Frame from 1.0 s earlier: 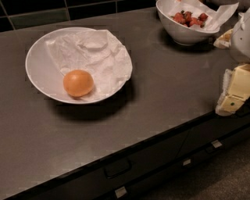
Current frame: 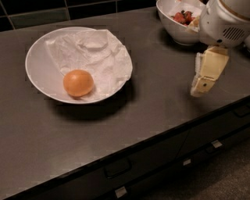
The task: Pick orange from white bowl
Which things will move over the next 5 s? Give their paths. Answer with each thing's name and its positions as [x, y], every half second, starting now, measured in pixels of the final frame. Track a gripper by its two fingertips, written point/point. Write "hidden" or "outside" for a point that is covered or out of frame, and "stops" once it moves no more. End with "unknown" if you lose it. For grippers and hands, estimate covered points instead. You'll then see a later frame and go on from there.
robot gripper: [195, 94]/[188, 30] [174, 86]/[163, 26] [170, 86]/[159, 27] [143, 85]/[127, 31] [125, 82]/[105, 31] [113, 81]/[92, 31] [103, 81]/[81, 34] [91, 82]/[73, 46] [87, 85]/[70, 54] [86, 89]/[69, 58] [85, 91]/[70, 62]

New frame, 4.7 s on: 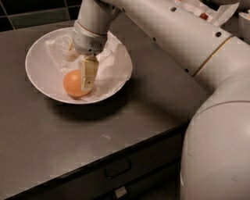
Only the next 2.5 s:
robot gripper: [85, 90]/[69, 60] [84, 91]/[70, 63] [83, 92]/[70, 67] [84, 95]/[72, 71] [85, 98]/[74, 75] [84, 97]/[74, 76]

